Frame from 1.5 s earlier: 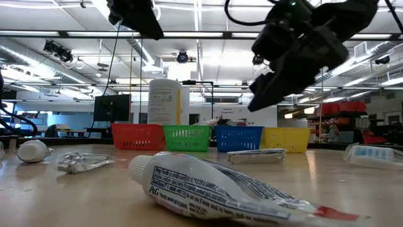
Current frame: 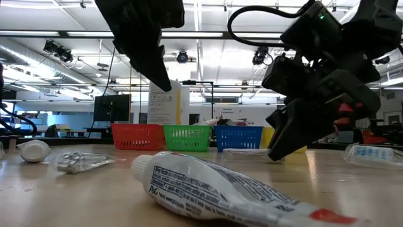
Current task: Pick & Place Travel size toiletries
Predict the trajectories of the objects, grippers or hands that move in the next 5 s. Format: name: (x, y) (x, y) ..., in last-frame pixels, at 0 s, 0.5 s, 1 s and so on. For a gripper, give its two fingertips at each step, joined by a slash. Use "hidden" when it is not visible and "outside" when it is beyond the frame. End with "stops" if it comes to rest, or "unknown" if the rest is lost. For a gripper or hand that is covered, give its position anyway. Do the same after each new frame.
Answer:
plastic-wrapped nail clipper: (253, 155) (264, 142) (274, 129) (285, 117) (282, 125) (279, 133) hidden hidden hidden hidden hidden
robot's left gripper: (167, 89)/(166, 85) (170, 89)/(169, 87) (161, 57)/(159, 53) (151, 19)/(149, 14) outside (126, 10)/(124, 6) (97, 37)/(92, 31) (80, 86)/(73, 82) (95, 79)/(88, 74) (95, 75)/(90, 69) (32, 89)/(34, 79)
robot's right gripper: (275, 160)/(271, 161) (263, 115)/(260, 118) (277, 103)/(277, 104) (283, 118)/(285, 118) (282, 133)/(284, 133) (278, 128)/(281, 127) (255, 107)/(257, 109) (253, 104)/(255, 107) (253, 104)/(255, 107) (256, 106)/(256, 108) (256, 108)/(258, 109)

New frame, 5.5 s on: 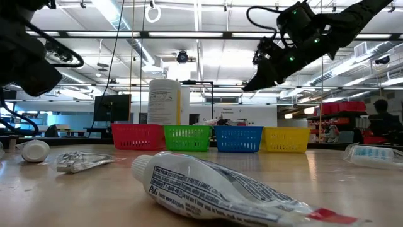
plastic-wrapped toothbrush: (1, 150) (3, 148) (9, 144) (31, 127) (53, 111) (166, 67) (191, 75) (189, 99) (186, 122) (185, 127) (184, 127)
green plastic basket: (187, 138) (187, 138) (187, 138) (187, 138) (187, 138) (187, 138) (185, 138) (183, 138) (181, 138) stops
robot's left gripper: outside outside outside outside (56, 123)/(57, 123) (178, 63)/(180, 63) (213, 98)/(214, 98) (203, 119)/(205, 118) (198, 125)/(201, 124) (192, 126)/(195, 125) (191, 127)/(194, 127)
robot's right gripper: (244, 91)/(247, 91) (237, 72)/(240, 73) (238, 74)/(241, 75) (237, 74)/(240, 75) (236, 74)/(239, 75) (236, 74)/(239, 75) (239, 78)/(242, 79) (241, 81)/(244, 81) stops

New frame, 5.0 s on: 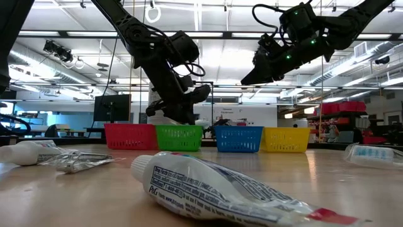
robot's left gripper: (191, 127)/(194, 127) (187, 129)/(194, 128) (182, 110)/(193, 110) (173, 88)/(181, 88) (152, 72)/(161, 72) (129, 60)/(138, 54) (76, 66)/(92, 59) (58, 123)/(81, 113) (44, 132)/(70, 125) (39, 149)/(67, 142) (42, 151)/(69, 144)
robot's right gripper: (241, 83)/(245, 83) (241, 83)/(244, 83) (240, 83)/(242, 84) (243, 89)/(245, 91) (253, 105)/(256, 108) (250, 99)/(252, 103) (239, 84)/(241, 87) (228, 51)/(230, 55) (227, 46)/(229, 49) (228, 52)/(230, 56) (228, 54)/(230, 58)

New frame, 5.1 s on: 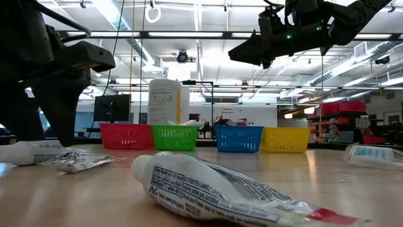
white toothpaste tube: (34, 153) (85, 121) (135, 89) (186, 57) (199, 50) (205, 42) (206, 44) (206, 44) (206, 45) (209, 56) (225, 94)
robot's left gripper: (40, 152)/(66, 145) (56, 148)/(64, 146) (117, 120)/(121, 118) (187, 51)/(189, 50) (200, 43)/(202, 42) (206, 35)/(208, 34) (207, 35)/(209, 34) (207, 35)/(209, 33) (207, 35)/(209, 34) (205, 41)/(207, 39) (200, 56)/(203, 54)
robot's right gripper: (228, 54)/(230, 58) (228, 54)/(230, 58) (228, 54)/(230, 57) (227, 40)/(227, 47) (228, 24)/(226, 32) (221, 27)/(221, 35) (216, 28)/(216, 35) (214, 24)/(214, 29) (213, 28)/(213, 29) (213, 34)/(213, 35) (226, 78)/(227, 78)

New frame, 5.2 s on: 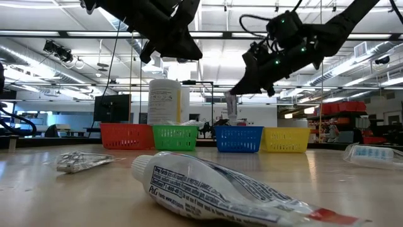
white toothpaste tube: (232, 109) (239, 116) (241, 119) (240, 119) (240, 119) (236, 115) (234, 115) (230, 125) (234, 134) stops
robot's left gripper: (199, 58)/(202, 56) (199, 58)/(201, 56) (200, 58)/(202, 56) (207, 55)/(209, 53) stops
robot's right gripper: (231, 93)/(231, 93) (236, 101)/(236, 102) (238, 104)/(238, 104) (235, 100)/(235, 101) (238, 105)/(238, 106) (233, 99)/(234, 100) (232, 97)/(232, 98) (233, 99)/(235, 103) (228, 78)/(227, 86) (235, 63)/(229, 72) (234, 80)/(229, 86)

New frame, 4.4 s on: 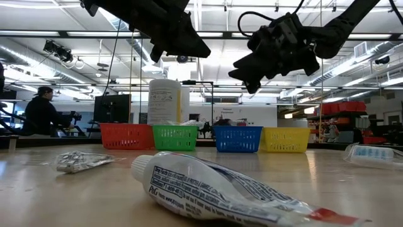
plastic-wrapped nail clipper: (83, 162) (83, 162) (83, 162) (83, 162) (83, 162) (83, 162) (88, 161) (100, 158) (131, 155) (174, 140) (203, 122)
robot's left gripper: (208, 55)/(209, 53) (208, 55)/(210, 53) (208, 53)/(209, 51) (167, 86)/(168, 82) (86, 105)/(90, 94) (90, 113)/(108, 97) (88, 165)/(110, 153) (109, 167)/(120, 162) (152, 154)/(155, 153) (174, 145)/(174, 145) (220, 99)/(220, 99)
robot's right gripper: (234, 64)/(229, 73) (229, 69)/(224, 75) (242, 84)/(235, 89) (241, 85)/(234, 90) (241, 86)/(235, 91) (242, 87)/(235, 92) (242, 87)/(235, 92) (242, 87)/(235, 92) (242, 87)/(235, 92) (234, 114)/(228, 118) (220, 100)/(216, 107)

